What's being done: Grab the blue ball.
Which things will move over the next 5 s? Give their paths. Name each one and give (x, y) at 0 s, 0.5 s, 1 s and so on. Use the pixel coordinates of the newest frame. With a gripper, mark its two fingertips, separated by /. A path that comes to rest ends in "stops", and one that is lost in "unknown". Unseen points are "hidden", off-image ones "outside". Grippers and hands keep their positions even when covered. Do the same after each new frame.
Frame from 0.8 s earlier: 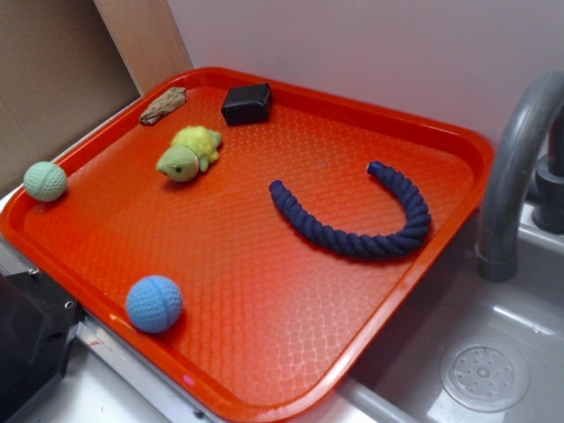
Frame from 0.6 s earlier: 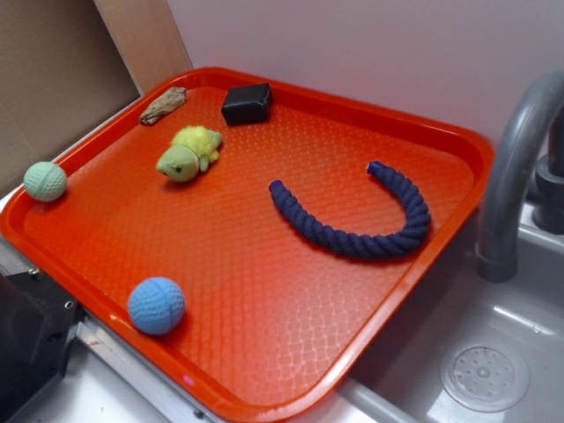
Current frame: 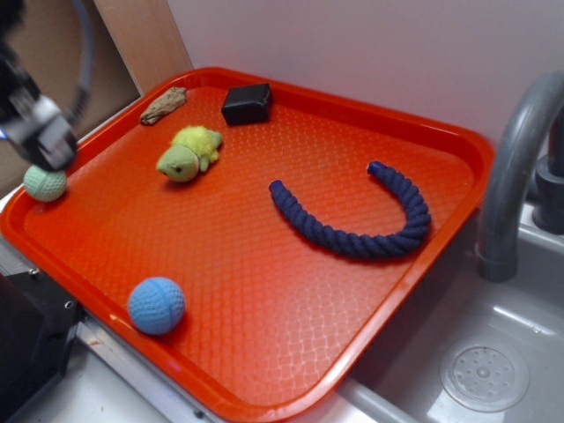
blue ball: (156, 306) (175, 312) (185, 327) (156, 315) (139, 255) (109, 235) (90, 244) (109, 247) (127, 251) (126, 255) (145, 254)
black robot gripper: (60, 162)/(37, 119) (190, 293)/(144, 243) (229, 335)/(174, 283) (165, 282)/(123, 235) (106, 213)/(73, 169) (73, 209)/(43, 163) (65, 234)/(37, 185) (82, 248)/(58, 196) (99, 261)/(79, 207) (102, 272)/(83, 217) (133, 266)/(115, 211)

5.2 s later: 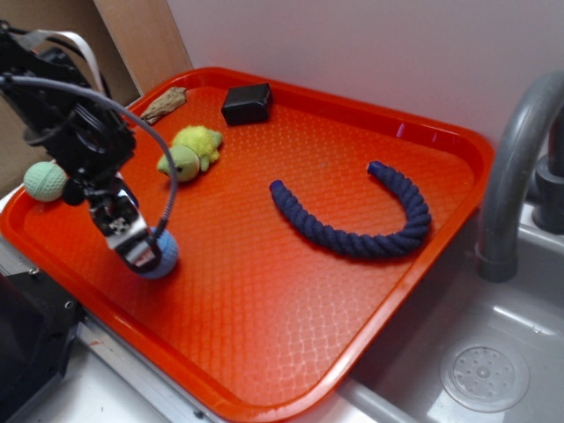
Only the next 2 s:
blue ball: (153, 254) (161, 264) (139, 269) (66, 171) (4, 48)
black robot gripper: (146, 263)/(129, 208) (175, 296)/(151, 240) (158, 300)/(132, 249) (90, 190)/(63, 150) (30, 55)/(2, 25)

